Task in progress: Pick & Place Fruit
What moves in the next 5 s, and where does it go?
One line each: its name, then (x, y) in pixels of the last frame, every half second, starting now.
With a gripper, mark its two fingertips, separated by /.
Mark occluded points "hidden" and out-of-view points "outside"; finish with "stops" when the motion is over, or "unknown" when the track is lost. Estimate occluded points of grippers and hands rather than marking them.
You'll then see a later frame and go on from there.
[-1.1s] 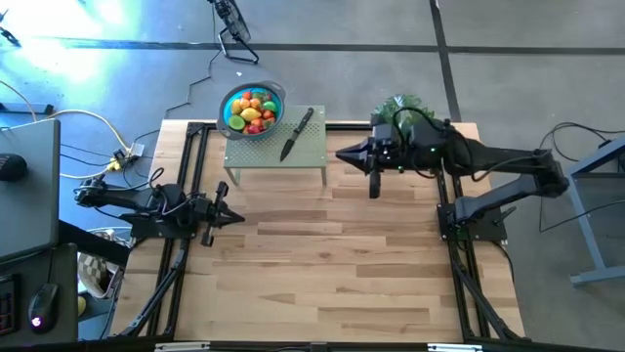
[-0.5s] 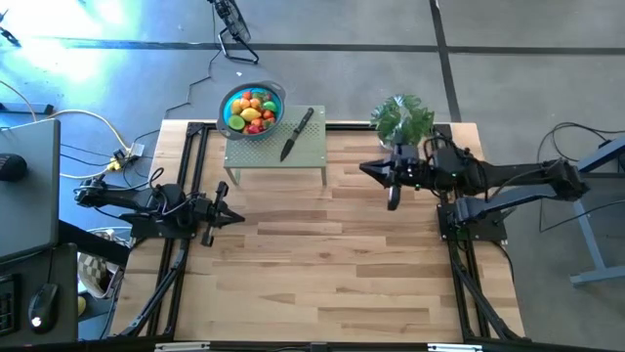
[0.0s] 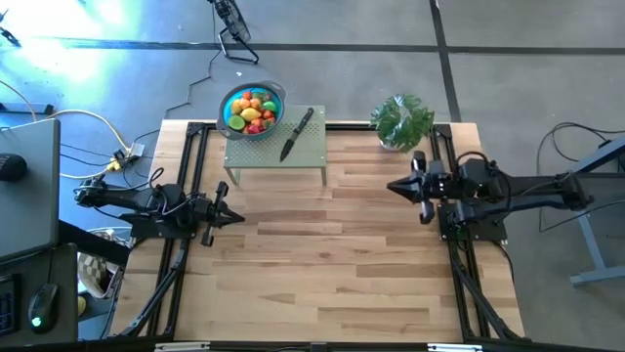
robot's right gripper: (385, 185)/(385, 185) (397, 193)/(397, 193) (397, 201)/(397, 201) (398, 205)/(398, 205) (403, 203)/(403, 203) (396, 206)/(396, 206) (393, 210)/(393, 210) stops

